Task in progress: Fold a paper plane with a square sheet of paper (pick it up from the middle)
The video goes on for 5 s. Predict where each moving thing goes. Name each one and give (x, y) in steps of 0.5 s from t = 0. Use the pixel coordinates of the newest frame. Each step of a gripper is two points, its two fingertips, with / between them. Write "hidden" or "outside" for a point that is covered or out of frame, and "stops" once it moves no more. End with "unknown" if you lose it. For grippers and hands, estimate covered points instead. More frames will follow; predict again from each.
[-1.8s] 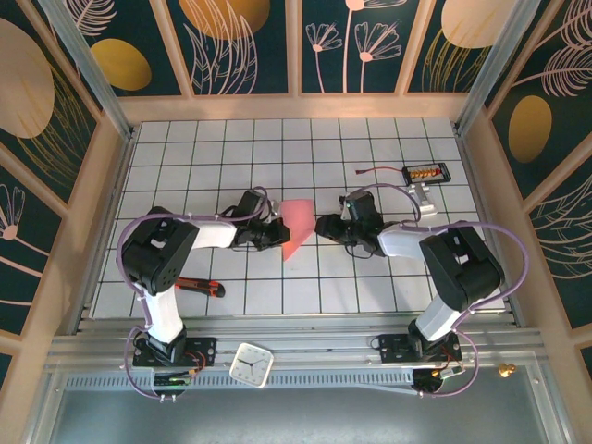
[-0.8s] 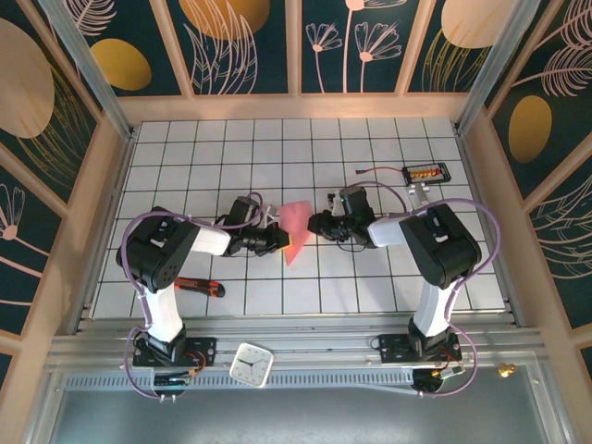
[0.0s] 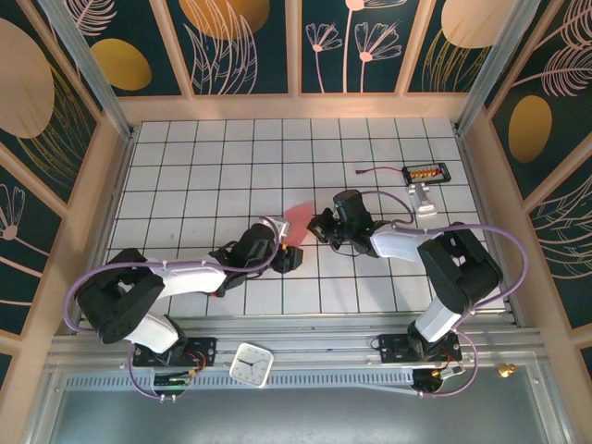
pink folded paper: (296, 227) (297, 227) (298, 227) (302, 231) (310, 238) (312, 240) (312, 241) (312, 242) (314, 248) (315, 253) (315, 258)
robot's left gripper: (286, 247)/(300, 251) (288, 234)/(303, 242) (293, 237)/(300, 240) (298, 240)/(299, 241) (311, 248)/(311, 248) (308, 251)/(309, 251) (305, 255)/(305, 255) (308, 255)/(308, 255) (319, 260)/(320, 260) (317, 262)/(317, 262) (315, 265)/(315, 265)
robot's right gripper: (308, 228)/(308, 229) (308, 227)/(308, 228) (308, 230)/(308, 230) (312, 225)/(316, 231) (326, 219)/(336, 222) (321, 223)/(333, 230) (330, 220)/(330, 221) (333, 217)/(339, 220) (345, 207)/(354, 210) (329, 231)/(335, 231) (318, 240)/(321, 241)

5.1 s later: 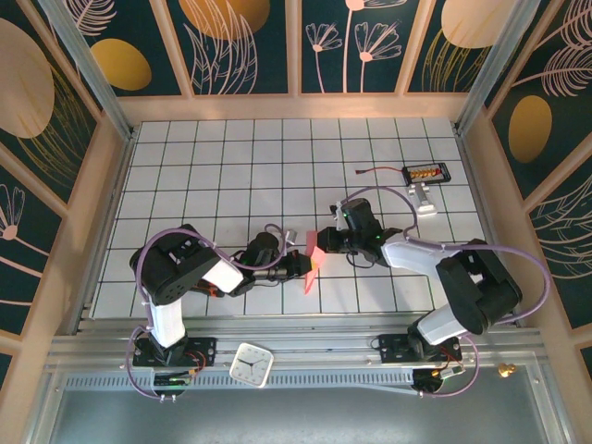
pink folded paper: (314, 258) (311, 260) (318, 255) (310, 243) (303, 231) (302, 230) (311, 242) (309, 248) (305, 251) stops
robot's left gripper: (314, 266)/(314, 265) (311, 268)/(311, 267) (312, 260)/(313, 260) (317, 258)/(317, 258) (296, 219)/(296, 219) (294, 244)/(295, 244) (303, 255)/(304, 255) (303, 256)/(304, 256) stops
robot's right gripper: (318, 241)/(321, 241) (314, 238)/(319, 238) (330, 224)/(338, 226) (340, 213)/(348, 214) (349, 208)/(357, 210) (357, 207)/(366, 209) (342, 212)/(351, 213) (316, 230)/(322, 230) (308, 237)/(313, 236) (306, 238)/(311, 238) (306, 240)/(310, 240)

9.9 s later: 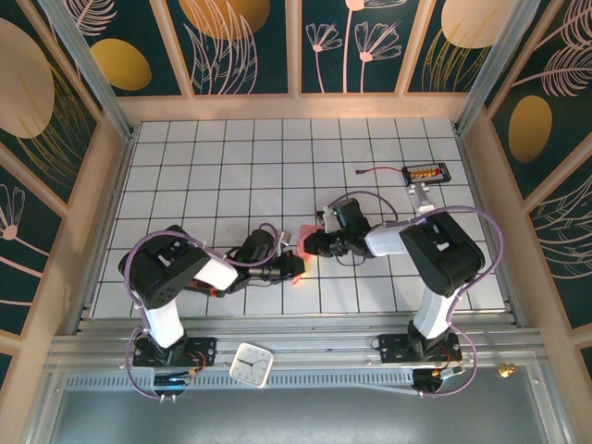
robot's left gripper: (307, 270)/(307, 269) (307, 270)/(307, 270) (307, 270)/(307, 270) (307, 270)/(307, 270) (309, 257)/(310, 257) (305, 270)/(306, 270) (305, 281)/(306, 281) (305, 297)/(305, 297) (311, 277)/(311, 277) (311, 282)/(311, 282) (305, 297)/(306, 297)
robot's right gripper: (304, 248)/(307, 249) (319, 228)/(322, 229) (311, 220)/(313, 221) (306, 239)/(308, 239) (307, 238)/(309, 239) (308, 238)/(309, 239) (308, 239)/(310, 239) (310, 238)/(311, 238) stops

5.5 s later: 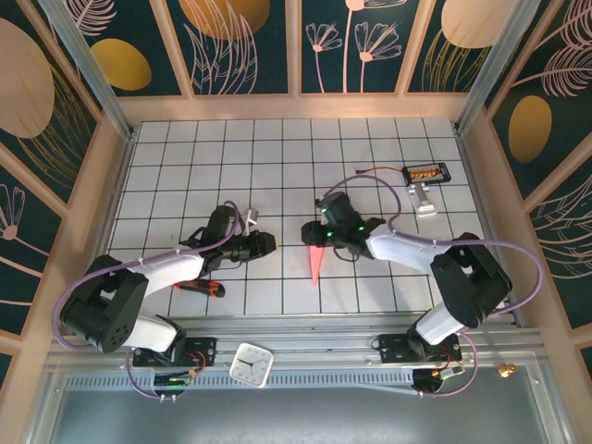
pink folded paper: (316, 253) (307, 244) (297, 235) (302, 235) (315, 241) (329, 247) (334, 244) (336, 240) (336, 238) (334, 237) (328, 236)
robot's left gripper: (272, 247)/(277, 245) (270, 240)/(276, 237) (269, 241)/(276, 238) (254, 226)/(261, 221) (261, 234)/(269, 229) (266, 236)/(274, 231) (287, 241)/(296, 236) (312, 241)/(322, 237) (320, 243)/(329, 240) (318, 242)/(324, 239) (312, 237)/(313, 237)
robot's right gripper: (306, 234)/(317, 233) (311, 245)/(329, 243) (322, 232)/(322, 232) (310, 224)/(311, 224) (334, 234)/(342, 239) (320, 219)/(335, 220) (329, 228)/(339, 229) (332, 226)/(334, 226) stops

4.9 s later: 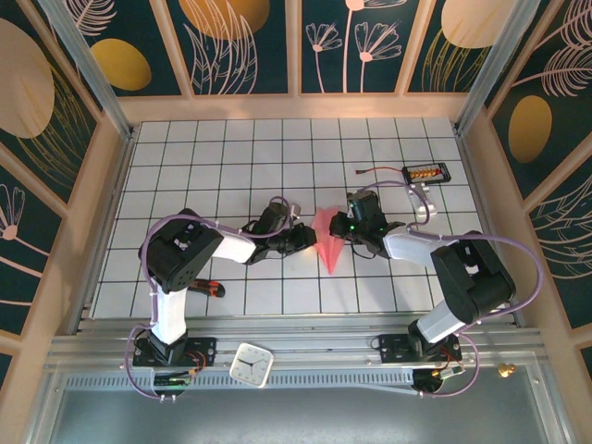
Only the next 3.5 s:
robot's left gripper: (314, 239)/(317, 238) (309, 238)/(310, 238) (304, 239)/(305, 238) (299, 238)/(306, 234) (298, 239)/(307, 234) (287, 237)/(297, 231) (211, 190)/(242, 183) (152, 206)/(185, 195)
robot's right gripper: (333, 225)/(333, 225) (333, 226)/(334, 226) (324, 219)/(332, 222) (327, 215)/(340, 217) (316, 233)/(330, 234) (312, 224)/(327, 225) (386, 186)/(412, 195) (407, 203)/(434, 210)

